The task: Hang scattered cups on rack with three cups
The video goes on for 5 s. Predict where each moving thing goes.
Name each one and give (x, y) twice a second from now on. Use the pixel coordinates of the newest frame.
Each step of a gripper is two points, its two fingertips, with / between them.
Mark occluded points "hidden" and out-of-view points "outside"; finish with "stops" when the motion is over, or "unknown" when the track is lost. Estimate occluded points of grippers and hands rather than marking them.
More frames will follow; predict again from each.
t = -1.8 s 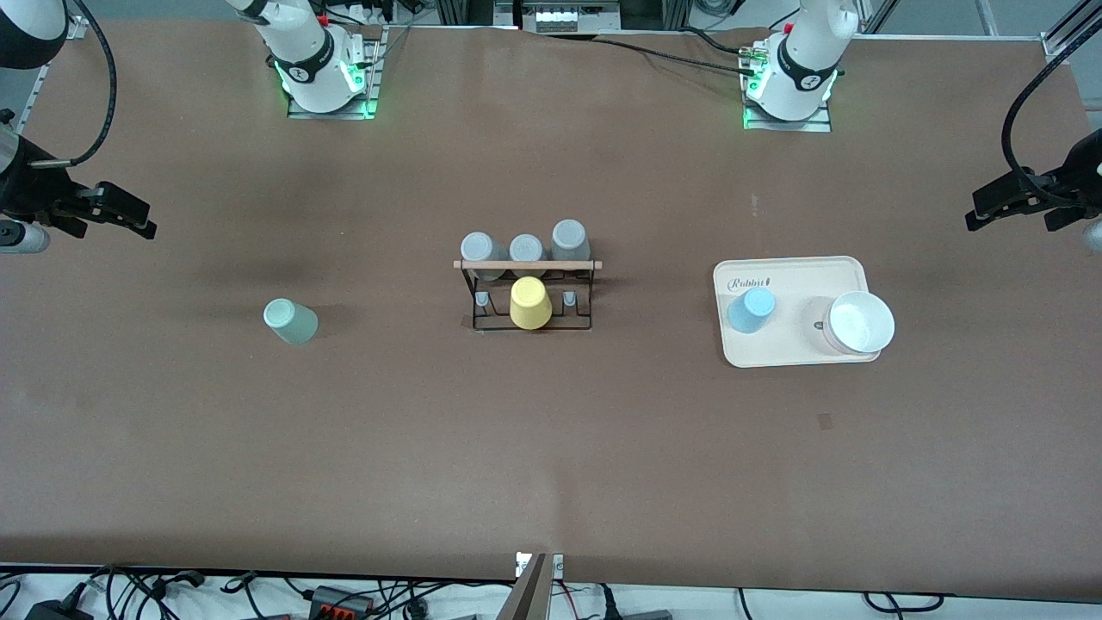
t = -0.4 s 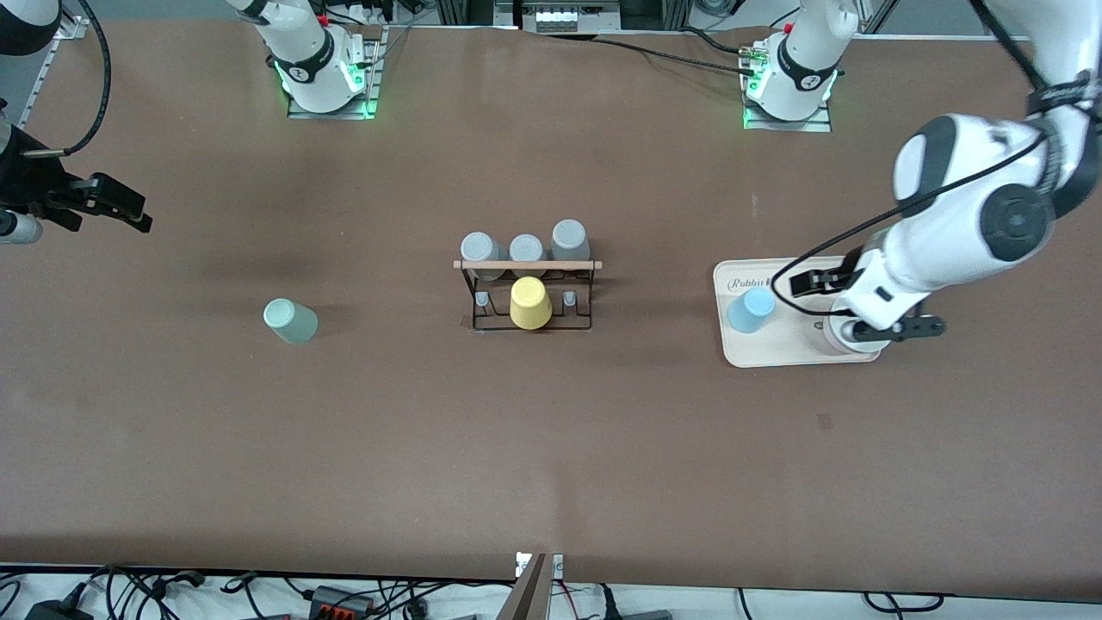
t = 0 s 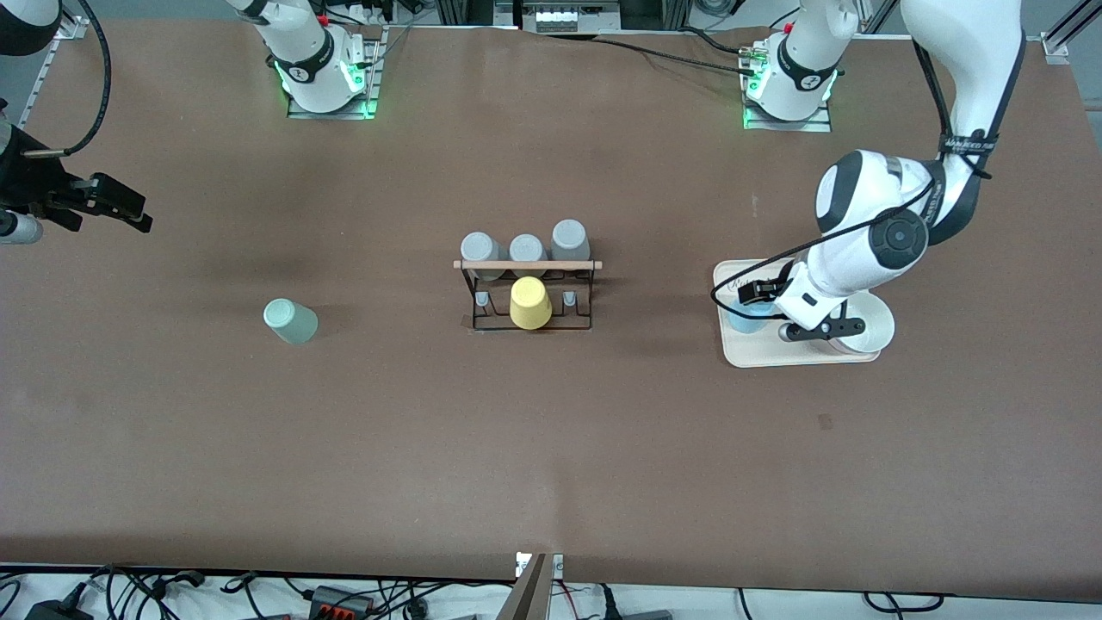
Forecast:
light blue cup: (751, 310) (751, 310) (748, 312) (754, 317) (721, 316) (631, 304) (579, 297) (570, 297) stops
robot's left gripper: (746, 301)/(793, 296) (731, 301)/(776, 297) (733, 303)/(770, 300) (747, 306)/(778, 303) (709, 309)/(742, 298) (615, 291)/(647, 276) (559, 289)/(589, 272) (555, 289)/(585, 272) (555, 296)/(583, 279) stops

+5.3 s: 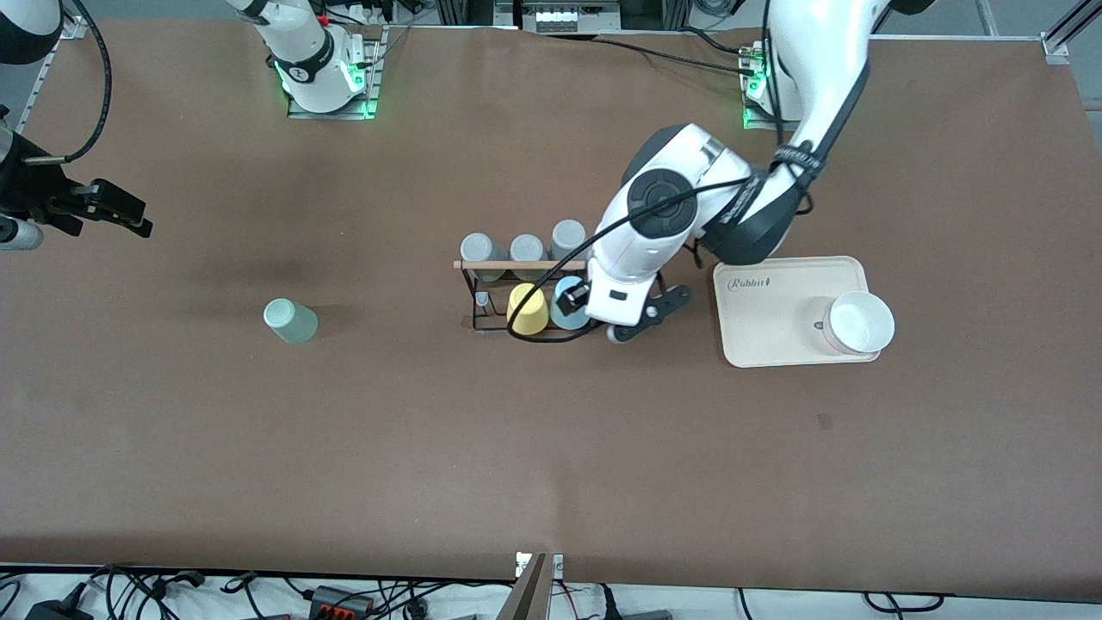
mint green cup: (289, 320) (289, 320) (289, 320) (289, 320) (289, 320) (289, 320) (289, 320) (290, 320) (291, 320) (322, 324) (353, 328)
robot's left gripper: (574, 307)/(616, 281) (715, 315)/(766, 283) (875, 292)/(939, 276) (953, 267)/(1022, 264) (967, 257)/(1040, 258) (981, 251)/(1057, 251) (977, 250)/(1055, 249) (982, 246)/(1059, 244) (1008, 194)/(1089, 192) (988, 223)/(1065, 221) (979, 221)/(1055, 220)
robot's right gripper: (82, 230)/(146, 232) (82, 234)/(146, 235) (92, 240)/(155, 241) (125, 259)/(184, 259) (157, 264)/(214, 262) (202, 285)/(253, 283) (249, 314)/(295, 311) (261, 317)/(306, 315) (266, 322)/(299, 320) (256, 326)/(289, 324) (302, 333)/(340, 327)

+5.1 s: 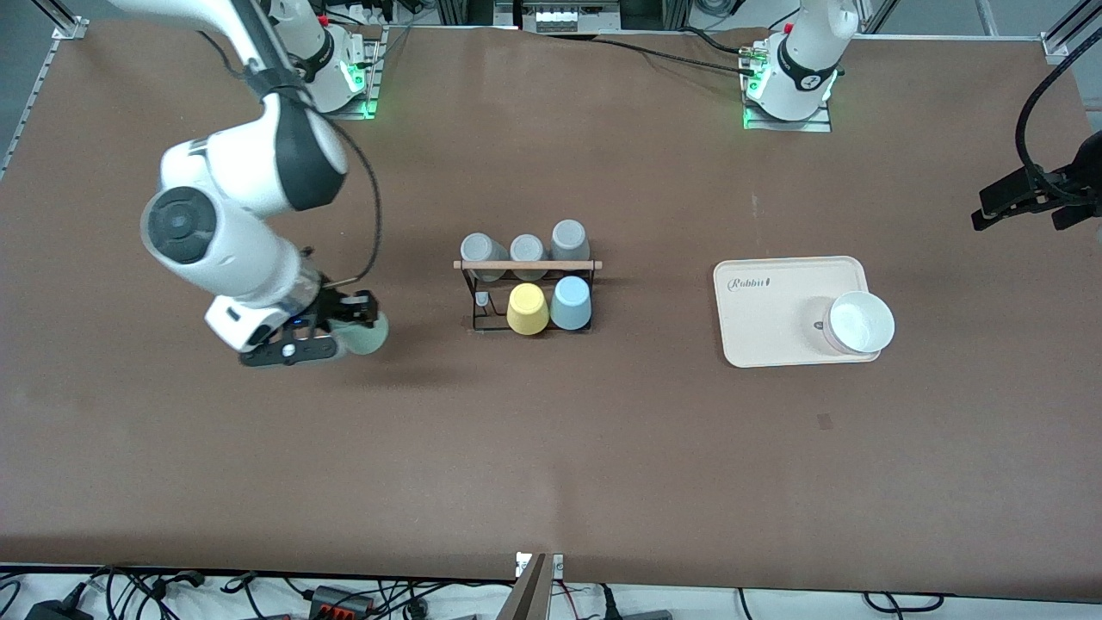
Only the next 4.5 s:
mint green cup: (360, 329) (431, 310) (469, 299) (479, 299) (482, 302) stops
robot's right gripper: (329, 327)/(366, 322) (405, 298)/(443, 300) (445, 285)/(482, 288) (452, 290)/(488, 294) (465, 295)/(500, 300) (452, 301)/(500, 309) (373, 307)/(429, 321) (197, 332)/(256, 345) (73, 323)/(139, 327) (58, 295)/(127, 296)

